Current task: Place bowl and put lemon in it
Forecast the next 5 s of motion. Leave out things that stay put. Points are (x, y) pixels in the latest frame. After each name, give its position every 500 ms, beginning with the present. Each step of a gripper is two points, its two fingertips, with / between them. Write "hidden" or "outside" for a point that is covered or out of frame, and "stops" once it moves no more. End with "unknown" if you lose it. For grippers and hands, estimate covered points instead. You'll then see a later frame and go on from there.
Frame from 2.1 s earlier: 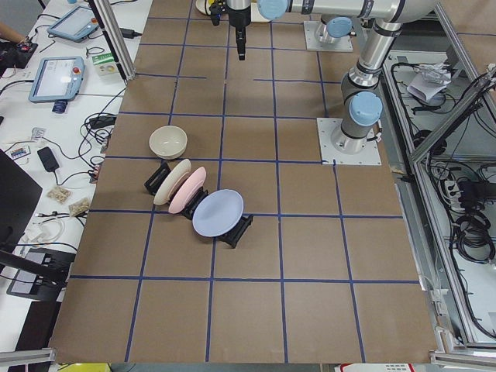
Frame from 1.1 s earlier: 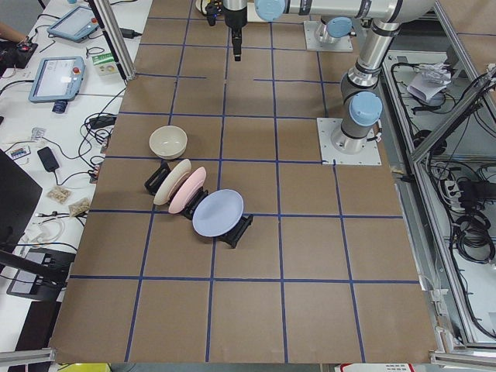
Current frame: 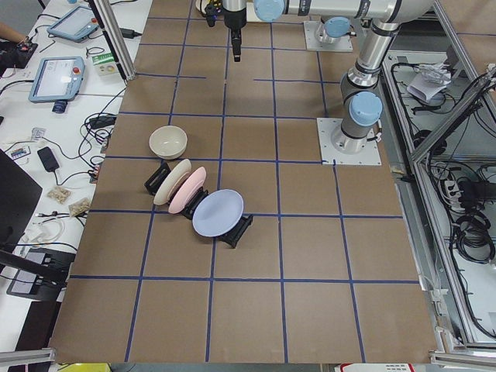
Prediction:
robot's left gripper: (237, 62)/(237, 46) (237, 61)/(237, 46) (237, 61)/(237, 46) (237, 61)/(237, 46) (237, 61)/(237, 45) (237, 61)/(237, 45) (229, 70)/(229, 54) (193, 107)/(197, 90) (169, 140)/(175, 123) (165, 155)/(170, 138) (166, 159)/(170, 143)
robot's right gripper: outside outside outside outside outside outside outside (219, 3)/outside (219, 5)/outside (218, 4)/outside outside

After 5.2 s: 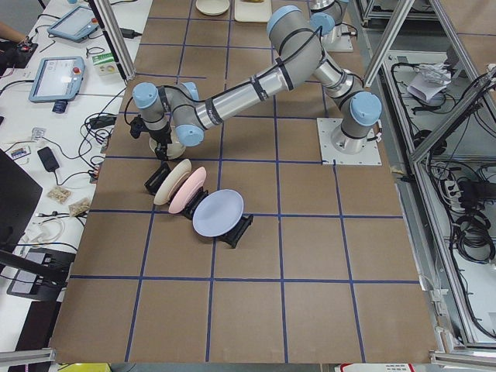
cream bowl: (168, 143) (173, 131) (177, 119) (182, 107) (199, 84) (211, 70) (214, 69) (218, 69) stops
yellow lemon: hidden hidden hidden hidden hidden hidden hidden hidden (220, 19) (219, 38) (218, 57)
robot's left gripper: (166, 160)/(170, 143) (169, 153)/(169, 151) (171, 147)/(171, 147) (182, 119)/(182, 119) (202, 87)/(202, 87) (214, 81)/(214, 81) (220, 78)/(220, 78) (222, 79)/(222, 78) (218, 84)/(218, 72) (214, 80)/(215, 65) (219, 67)/(221, 52)
robot's right gripper: outside outside outside outside outside outside (227, 1)/outside (224, 8)/(227, 1) (221, 27)/(223, 20) (219, 45)/(221, 38) (220, 63)/(221, 56)

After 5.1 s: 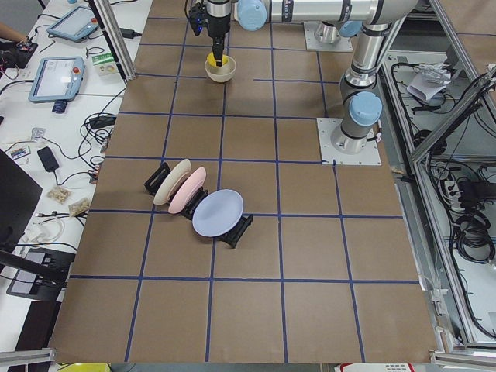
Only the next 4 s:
yellow lemon: (218, 60) (219, 63) (221, 67) stops
robot's right gripper: (220, 64)/(222, 57) (223, 68)/(224, 61) (225, 71)/(227, 64) (220, 64)/(222, 53) (218, 24)/(222, 14) (229, 1)/outside outside outside outside

